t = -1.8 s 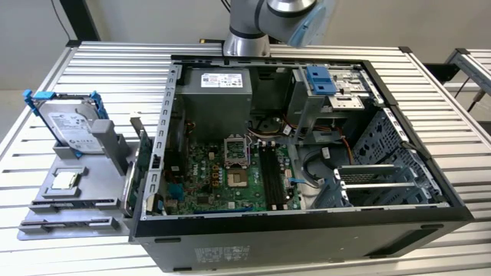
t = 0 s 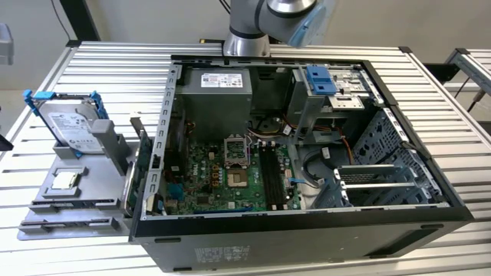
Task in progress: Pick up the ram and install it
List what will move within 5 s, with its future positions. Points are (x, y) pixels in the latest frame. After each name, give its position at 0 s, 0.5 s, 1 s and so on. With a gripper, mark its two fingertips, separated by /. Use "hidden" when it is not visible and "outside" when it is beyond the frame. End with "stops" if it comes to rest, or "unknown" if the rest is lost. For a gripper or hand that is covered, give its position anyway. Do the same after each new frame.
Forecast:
gripper: (4, 134)/outside (9, 139)/outside (14, 143)/outside (19, 147)/outside (23, 151)/outside (27, 155)/outside (31, 158)/(2, 217) (34, 161)/(7, 219) (38, 164)/(12, 222) (41, 167)/(16, 224) (42, 170)/(19, 227)

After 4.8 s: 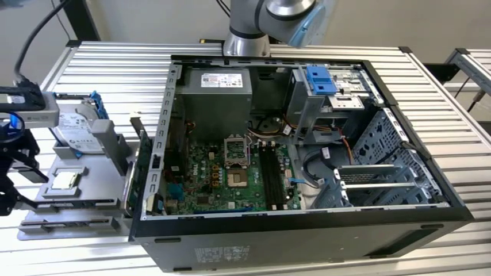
gripper: (42, 169)/(18, 226) (43, 172)/(20, 228) (46, 176)/(23, 231) (48, 179)/(27, 234) (50, 185)/(29, 240) (51, 191)/(31, 247) (55, 195)/(35, 250) (59, 197)/(40, 251) (62, 200)/(43, 254) stops

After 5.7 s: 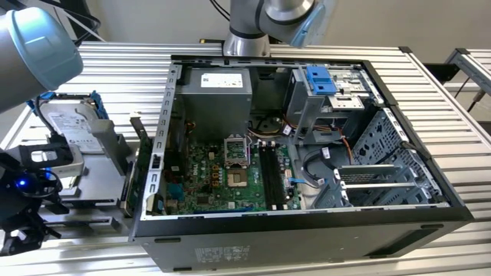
RAM stick: (66, 224) (66, 224) (66, 224) (66, 224) (66, 224) (66, 223) (63, 221) (61, 219) (58, 216) (56, 214) (54, 212)
gripper: (64, 202)/(46, 255) (60, 229)/(60, 229) (60, 229)/(60, 229) (60, 229)/(60, 229) (60, 229)/(60, 229) (59, 228)/(59, 228) (55, 226)/(55, 226) (53, 224)/(53, 224) (50, 222)/(50, 222) (47, 220)/(47, 220) (44, 219)/(44, 219)

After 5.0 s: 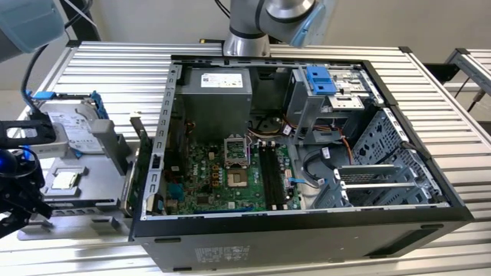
RAM stick: (54, 212) (52, 210) (49, 208) (45, 205) (43, 203) (41, 201) (39, 199) (37, 198) (37, 197) (36, 196) (33, 194)
gripper: (44, 219)/(44, 219) (42, 217)/(42, 217) (39, 215)/(39, 215) (34, 212)/(34, 212) (30, 209)/(30, 209) (26, 206)/(26, 206) (24, 205)/(24, 205) (23, 204)/(23, 204) (23, 204)/(23, 204) (22, 203)/(22, 203) (19, 201)/(19, 201)

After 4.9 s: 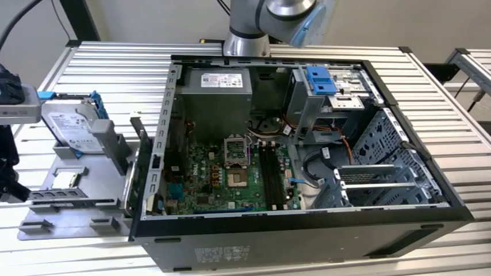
RAM stick: (35, 195) (29, 190) (24, 186) (18, 181) (12, 176) (10, 174) (8, 172) (8, 172) (7, 171) (5, 169) (3, 166)
gripper: (20, 202)/(20, 202) (13, 198)/(13, 198) (6, 193)/(6, 193) outside outside outside outside outside outside outside outside

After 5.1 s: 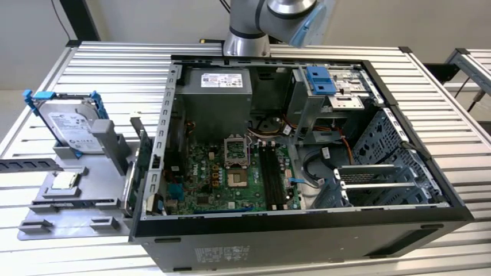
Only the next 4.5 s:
RAM stick: (2, 166) (2, 165) (4, 165) (10, 164) (17, 164) (25, 163) (27, 163) (29, 162) (38, 161) (57, 160)
gripper: outside outside outside outside outside (8, 171)/(8, 171) (7, 171)/(7, 171) (5, 170)/(5, 170) (17, 169)/(17, 169) (38, 168)/(38, 168)

